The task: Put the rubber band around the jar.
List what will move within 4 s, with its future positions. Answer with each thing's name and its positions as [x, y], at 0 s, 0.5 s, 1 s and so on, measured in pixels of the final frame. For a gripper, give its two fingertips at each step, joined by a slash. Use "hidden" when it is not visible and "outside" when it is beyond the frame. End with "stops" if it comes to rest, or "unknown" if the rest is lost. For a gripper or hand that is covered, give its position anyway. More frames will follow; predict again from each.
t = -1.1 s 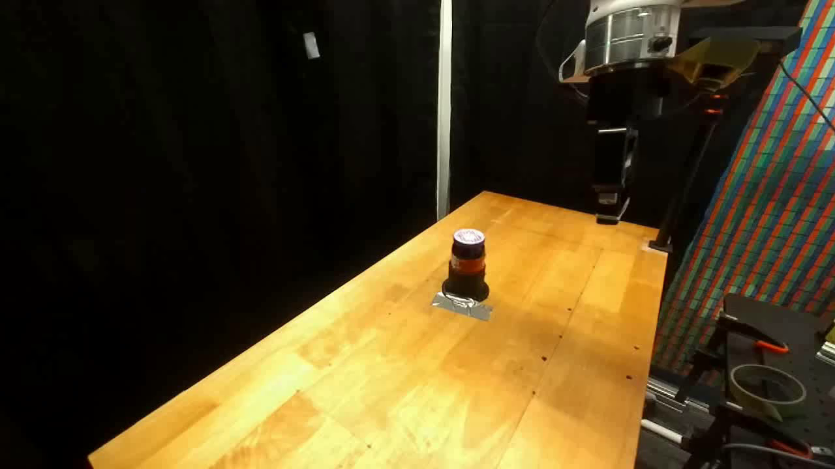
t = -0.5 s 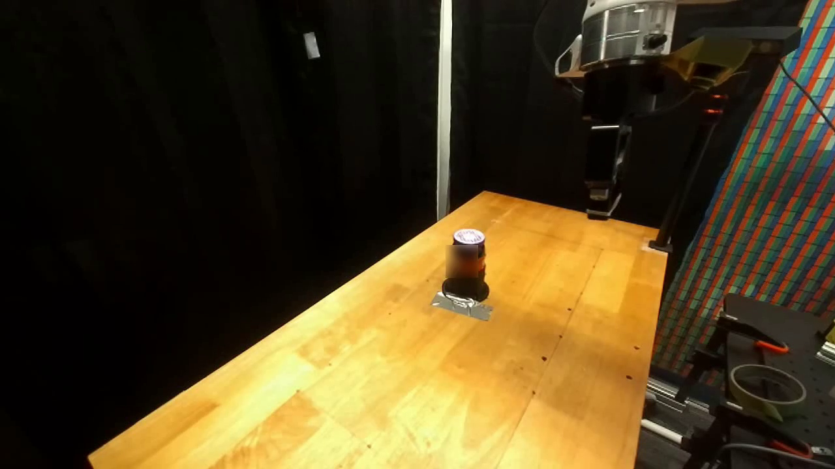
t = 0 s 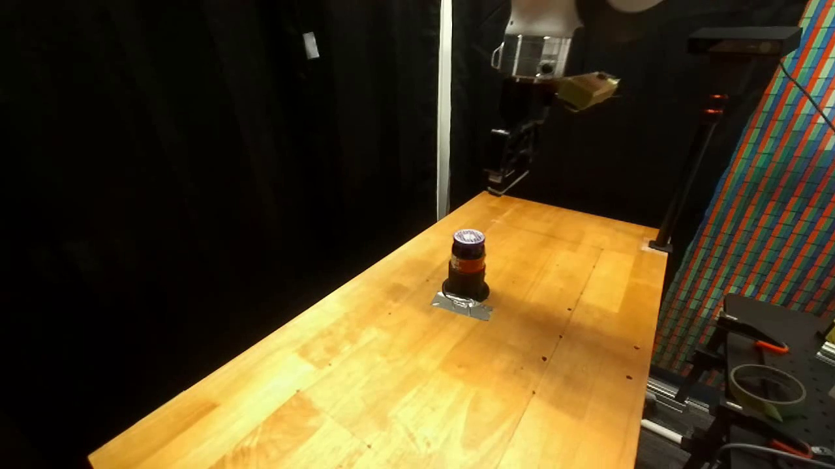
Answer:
thin rubber band: [509, 181] [471, 208] [462, 226] [467, 237] [472, 245] stops
gripper: [518, 178]/[496, 194] [479, 207]/[454, 220] [466, 229]/[441, 241] [473, 238]/[448, 250] [491, 242]/[465, 253] [508, 246]/[482, 252] [514, 271]/[501, 275] [491, 259]/[490, 259] [491, 243]/[490, 243]

